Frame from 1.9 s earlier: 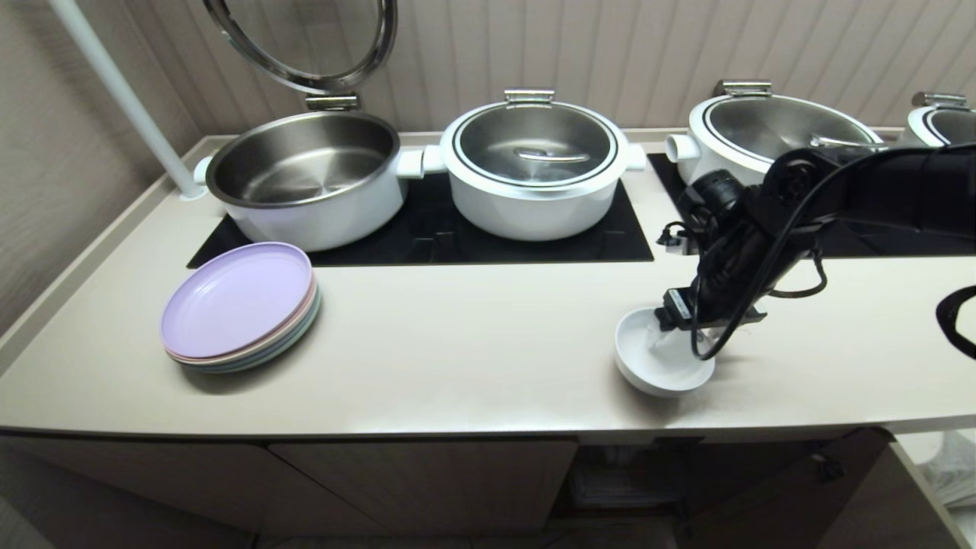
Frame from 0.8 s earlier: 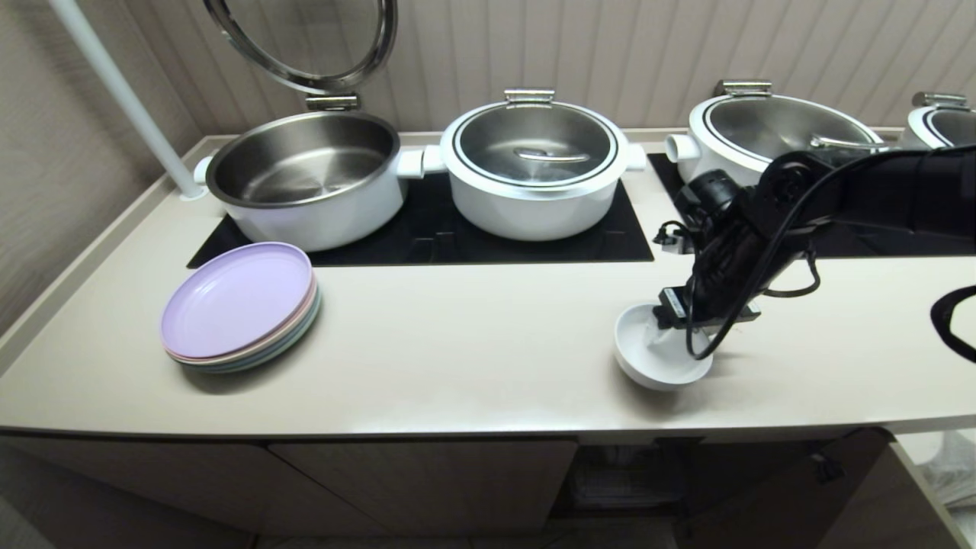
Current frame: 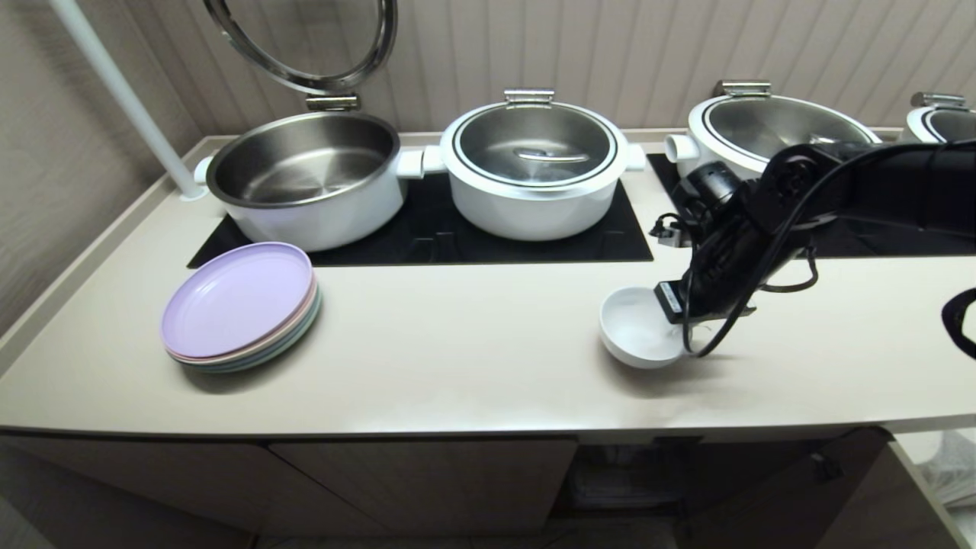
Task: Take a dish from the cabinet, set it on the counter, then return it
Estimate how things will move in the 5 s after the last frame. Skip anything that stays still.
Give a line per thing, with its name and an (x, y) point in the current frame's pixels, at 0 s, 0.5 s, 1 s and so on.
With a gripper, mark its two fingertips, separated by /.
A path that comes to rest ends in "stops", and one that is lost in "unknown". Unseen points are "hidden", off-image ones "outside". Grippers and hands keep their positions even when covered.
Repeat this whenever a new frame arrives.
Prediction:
white bowl: (644, 326) (641, 328) (643, 333) (652, 337) (669, 343) (691, 351) (713, 358) (760, 394) (824, 448) (857, 496) (869, 540)
robot's right gripper: (659, 328)/(668, 327) (659, 329)/(667, 327) (661, 328)/(667, 328) (672, 331)/(678, 330) (680, 333)/(686, 333) (689, 338)/(696, 338) (725, 351)/(732, 351) (780, 384)/(789, 385) (855, 441)/(865, 442) (892, 504)/(902, 507) outside

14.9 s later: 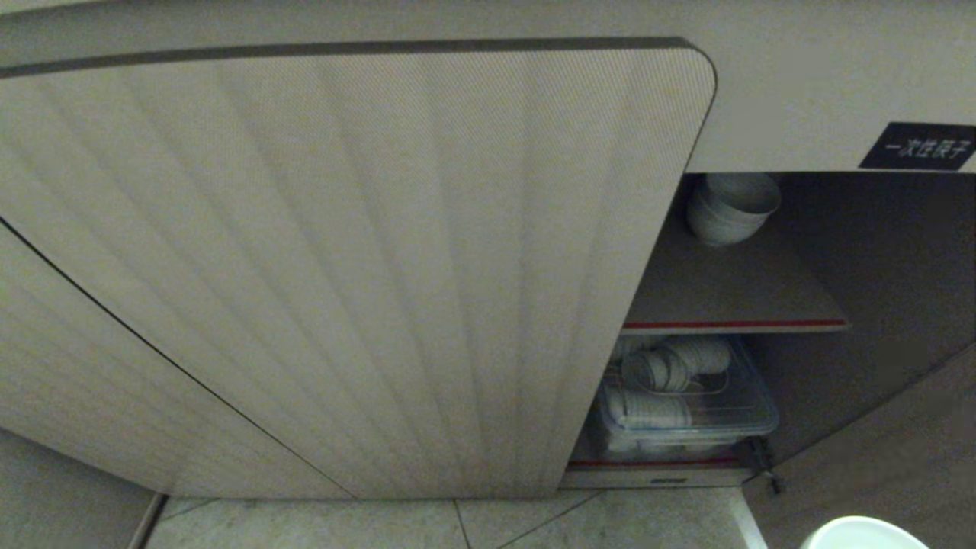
white bowl: (866, 547) (857, 544) (848, 541) (824, 524) (792, 492) (768, 451) (752, 412) (743, 386) (739, 367) (732, 349) (723, 334)
robot's right gripper: outside outside outside outside (804, 509)/(812, 515) (786, 472)/(794, 478) (763, 436)/(770, 442) (755, 413)/(762, 419) (751, 396)/(757, 402) (744, 380)/(749, 386) (732, 362)/(736, 369)

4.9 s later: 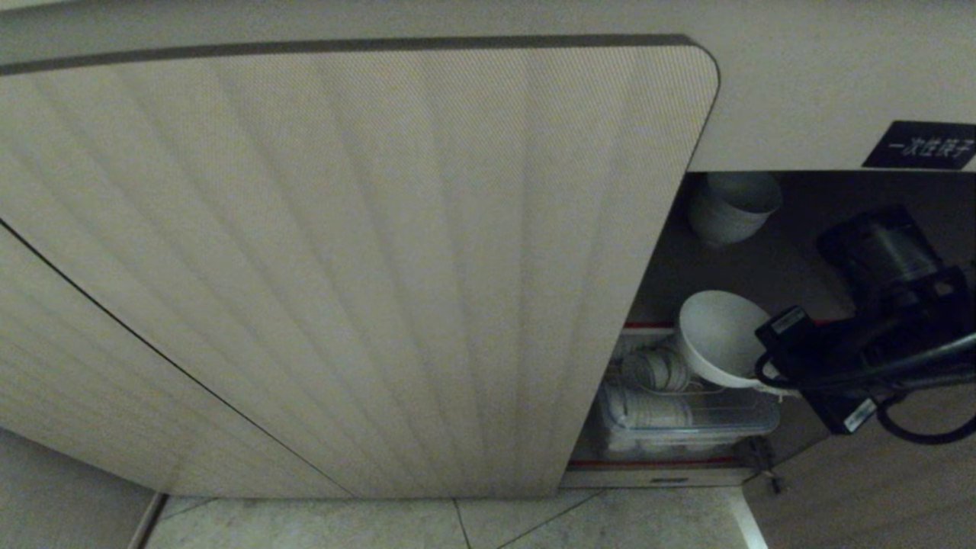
white bowl: (726, 339) (714, 323) (703, 307) (703, 299) (694, 298) (688, 294) (689, 288) (684, 281) (678, 274) stops
robot's right gripper: (737, 370)/(741, 376) (720, 348)/(724, 354) (712, 335)/(716, 341) (713, 327)/(717, 333) (706, 321)/(711, 326) (699, 318)/(703, 323) (700, 313)/(704, 319) (693, 306)/(697, 312) (687, 300)/(691, 305) stops

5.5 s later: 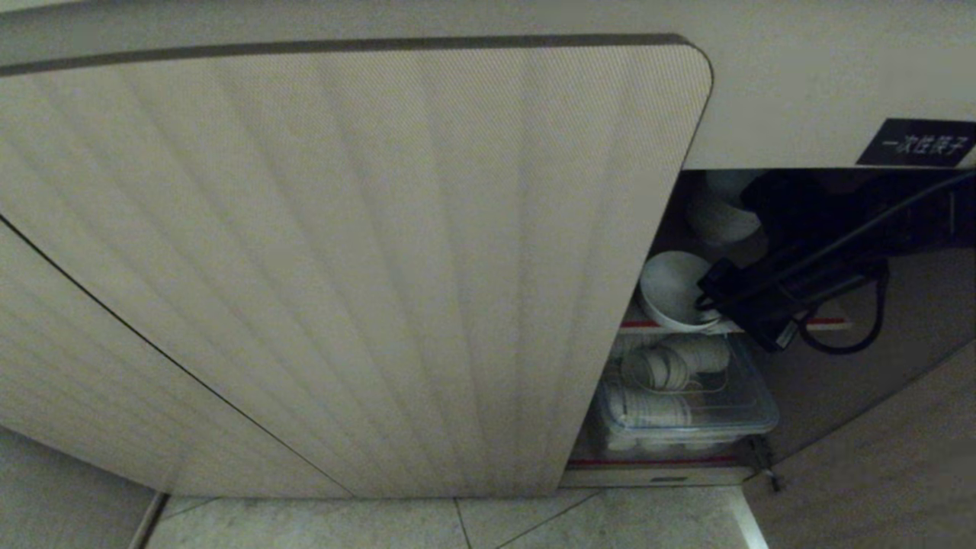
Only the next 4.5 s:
white bowl: (679, 290) (676, 289) (665, 271) (666, 275) (667, 278) (668, 280) (673, 271) stops
robot's right gripper: (691, 325)/(696, 330) (687, 316)/(691, 321) (674, 289)/(679, 294) (670, 285)/(674, 290) (671, 291)/(675, 296) (687, 298)/(691, 302) (690, 289)/(694, 294) stops

